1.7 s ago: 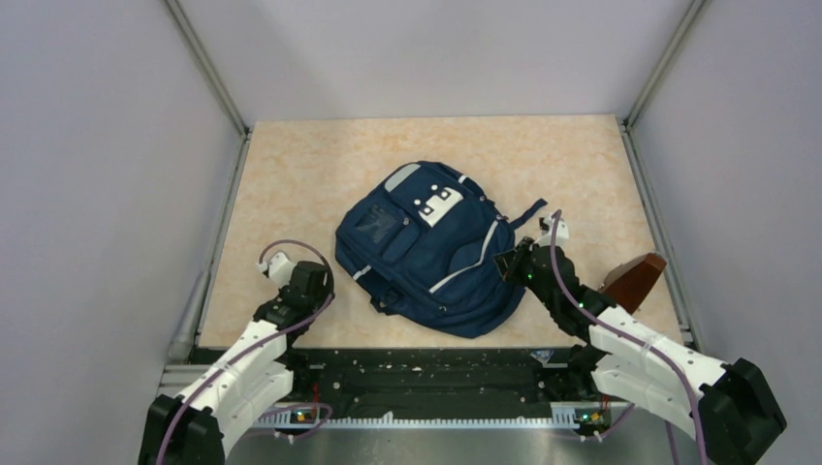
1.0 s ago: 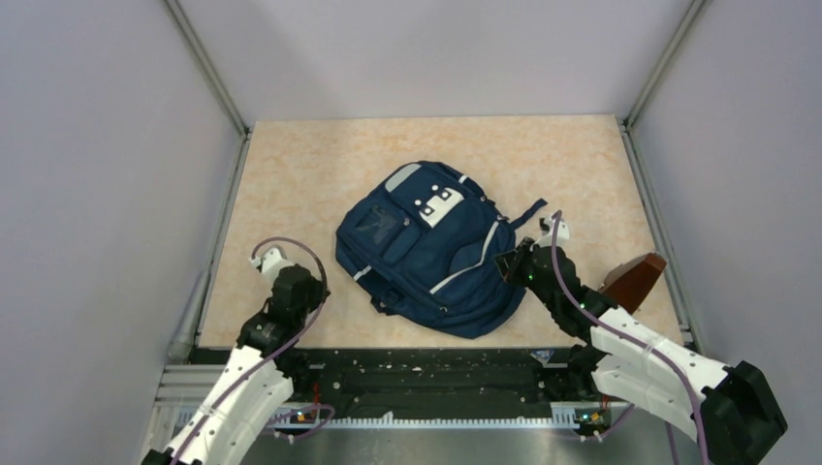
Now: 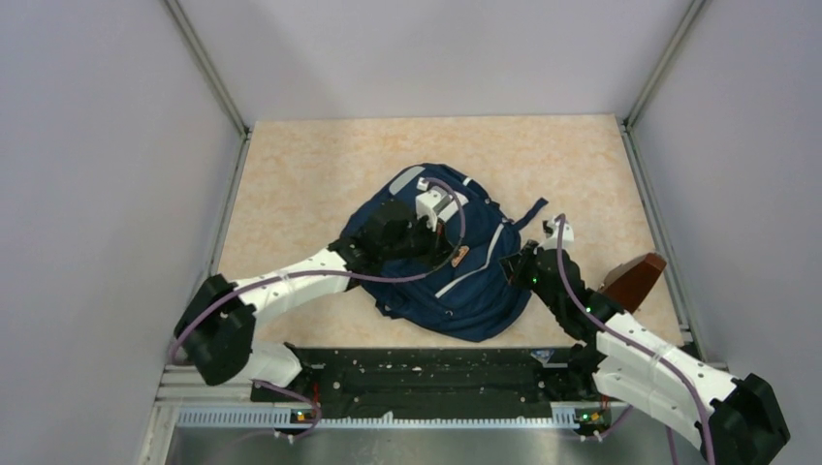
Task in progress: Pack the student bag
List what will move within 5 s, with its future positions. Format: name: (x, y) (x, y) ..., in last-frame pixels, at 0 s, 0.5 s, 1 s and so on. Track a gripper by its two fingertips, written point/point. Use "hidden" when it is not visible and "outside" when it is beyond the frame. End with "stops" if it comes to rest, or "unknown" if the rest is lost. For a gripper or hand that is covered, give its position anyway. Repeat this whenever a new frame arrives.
navy blue backpack: (439, 252) (440, 253) (442, 254) (442, 254) (439, 253) (432, 252) (428, 251) (421, 250) stops
small orange triangular piece: (460, 256) (469, 260) (477, 264) (478, 265) (475, 265) (470, 264) (467, 264) (461, 261) (459, 259) (459, 259) hidden
robot's left gripper: (458, 253)/(458, 253) (470, 252)/(476, 257) (442, 237)/(463, 250) (445, 247)/(466, 260) (461, 255)/(461, 255) (460, 252)/(460, 252) (463, 252)/(463, 252) (459, 252)/(459, 252) stops
robot's right gripper: (504, 260)/(505, 260) (506, 261)/(507, 261) (506, 264)/(517, 265) (502, 265)/(526, 266) (493, 265)/(510, 265) (484, 265)/(503, 264) (481, 267)/(499, 267) (474, 257)/(489, 258) (476, 257)/(500, 256) (458, 263)/(468, 261) (455, 255)/(456, 255)

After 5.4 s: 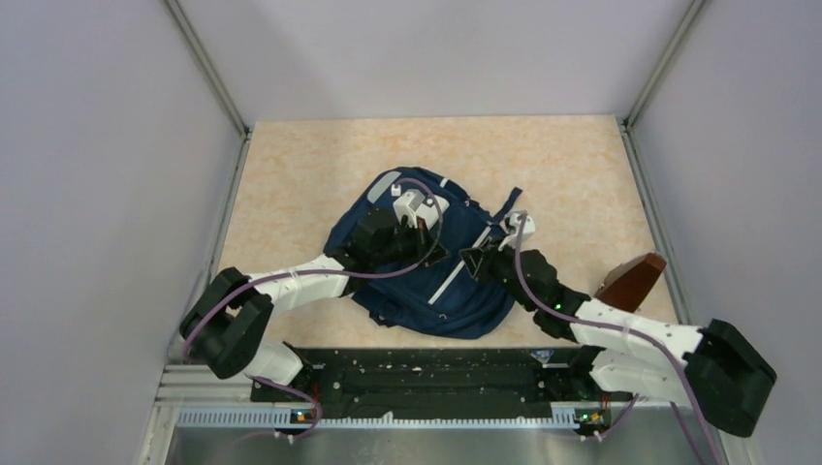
navy blue backpack: (420, 252) (420, 252) (421, 252) (422, 253) (414, 249) (405, 244) stops
robot's left gripper: (449, 254)/(449, 254) (446, 252)/(446, 252) (446, 252)/(446, 252) (440, 247)/(440, 247) (418, 234)/(427, 237) (468, 258)/(484, 281) (516, 329)/(520, 353) (542, 344)/(541, 359) (546, 353)/(545, 366) (552, 353)/(551, 363) (546, 351)/(546, 357)
robot's right gripper: (461, 251)/(465, 250) (491, 282)/(510, 282) (503, 311)/(528, 322) (514, 319)/(538, 336) (517, 304)/(546, 319) (541, 237)/(572, 253) (547, 214)/(575, 230) (544, 210)/(573, 226) (543, 209)/(570, 223) (541, 207)/(568, 221) (536, 206)/(561, 220)

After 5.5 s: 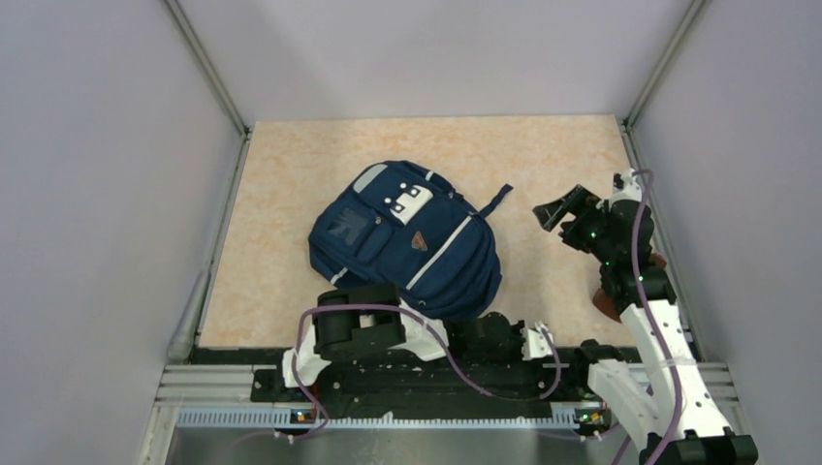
small translucent blue triangular piece: hidden hidden (459, 261) (449, 272) (446, 276) (447, 276) (450, 275) (449, 279) (448, 284) stops
robot's left gripper: (540, 349)/(540, 349) (526, 308)/(526, 308) (456, 260)/(456, 260) (446, 271)/(446, 271) (449, 277)/(449, 277) (448, 276)/(448, 276) (453, 268)/(453, 268) (451, 273)/(451, 273) (451, 278)/(451, 278) stops
robot's right gripper: (537, 208)/(561, 222) (535, 213)/(561, 224) (502, 250)/(518, 243) (454, 289)/(458, 269) (445, 282)/(446, 276) (445, 281)/(445, 277) (444, 287)/(445, 272) (448, 288)/(448, 279) (449, 292)/(449, 284) (450, 295)/(449, 286) (449, 292)/(449, 292)

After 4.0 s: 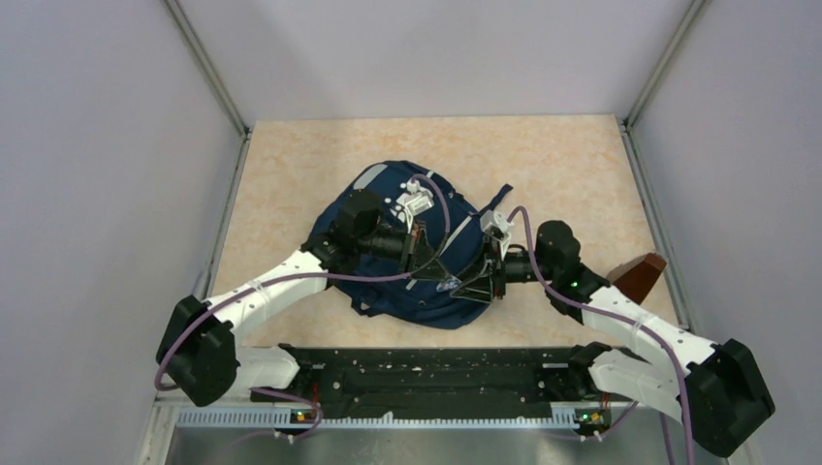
small translucent blue triangular piece: (448, 284) (447, 286) (448, 286) (453, 278) (458, 270) (461, 264) (465, 257) (468, 250) (449, 247) (438, 243) (433, 237)
robot's left gripper: (451, 277)/(451, 277) (451, 281)/(451, 281) (452, 282)/(452, 282) (445, 259)/(452, 270) (410, 227)/(427, 240) (414, 239)/(431, 252) (420, 241)/(431, 250) (426, 244)/(426, 244) stops
robot's right gripper: (449, 292)/(449, 284) (450, 295)/(449, 286) (449, 292)/(449, 292) (451, 288)/(451, 287) (460, 275)/(460, 275) (469, 268)/(470, 267) (471, 266)/(471, 265) (469, 259)/(470, 259) (450, 254)/(451, 254) (438, 249)/(438, 249) (431, 238)/(432, 237)

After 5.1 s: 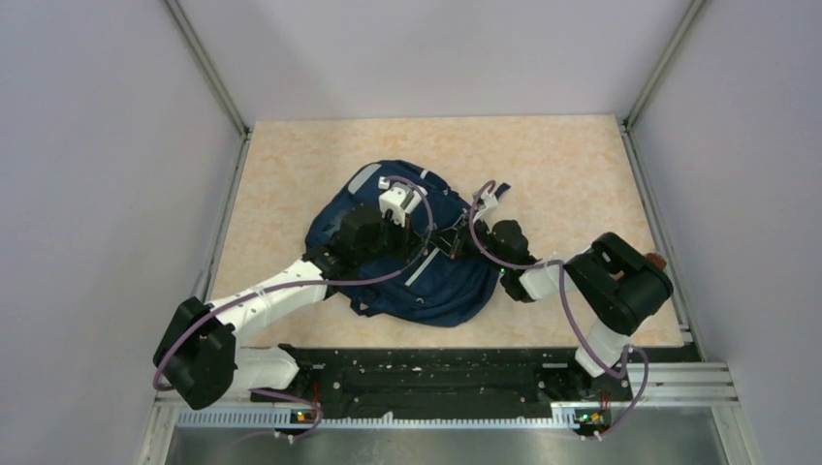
navy blue backpack: (401, 243) (401, 243) (401, 243) (401, 241) (399, 233) (402, 217) (411, 207) (419, 203) (417, 201) (414, 197) (412, 192)
small orange triangular piece: (423, 241) (425, 244) (426, 245) (426, 243) (421, 232) (410, 196) (406, 182) hidden (388, 200) hidden (385, 194)
small translucent blue triangular piece: (432, 236) (436, 240) (439, 241) (438, 239) (429, 223) (417, 183) (413, 167) (410, 163) (384, 161) hidden hidden
robot's left gripper: (424, 241)/(424, 241) (413, 234)/(428, 241) (392, 226)/(416, 235) (403, 230)/(426, 244) (396, 226)/(420, 241) (383, 182)/(414, 193) (379, 176)/(411, 180) (398, 177)/(402, 177) (395, 172)/(395, 172) (402, 168)/(418, 178) (355, 122)/(387, 132)
robot's right gripper: (429, 235)/(429, 235) (432, 239)/(450, 233) (473, 257)/(499, 257) (465, 283)/(490, 287) (469, 255)/(469, 255) (461, 192)/(462, 191) (457, 157)/(458, 157) (459, 152)/(460, 151) (458, 147)/(459, 146) (436, 126)/(437, 124) (425, 120)/(425, 119)

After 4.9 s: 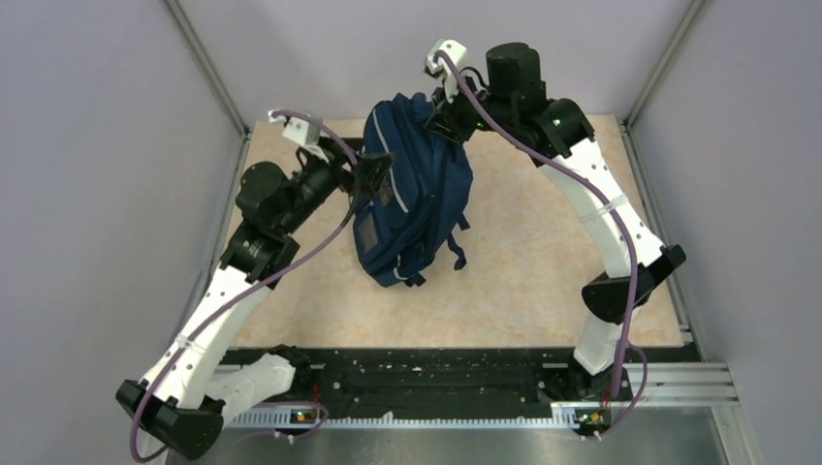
navy blue backpack: (412, 191) (410, 192) (406, 197) (403, 207) (402, 216) (403, 218) (395, 217) (388, 215) (392, 207) (409, 187) (417, 190)
small orange triangular piece: (385, 194) (384, 197) (381, 204) (378, 216) (380, 223) (385, 222) (387, 219) (387, 217) (391, 213) (409, 203) (420, 208)
small translucent blue triangular piece: hidden (370, 186) (367, 193) (365, 204) (371, 210) (374, 209) (375, 207) (374, 205) (377, 202) (392, 200) (403, 209)
robot's left gripper: (363, 140)/(393, 152) (359, 108)/(390, 112) (369, 110)/(396, 141) (391, 102)/(405, 148) (400, 112)/(405, 156) (412, 148)/(412, 148) (405, 145)/(405, 146) (398, 137)/(399, 138) (391, 135)/(392, 136) (375, 135)/(376, 135) (374, 145)/(374, 145)
robot's right gripper: (427, 120)/(427, 119) (420, 121)/(421, 120) (413, 128)/(414, 126) (407, 142)/(407, 141) (408, 147)/(408, 145) (412, 148)/(413, 146) (464, 139)/(498, 98) (456, 207)/(486, 187) (446, 187)/(449, 185) (458, 140)/(459, 140) (475, 158)/(505, 143)

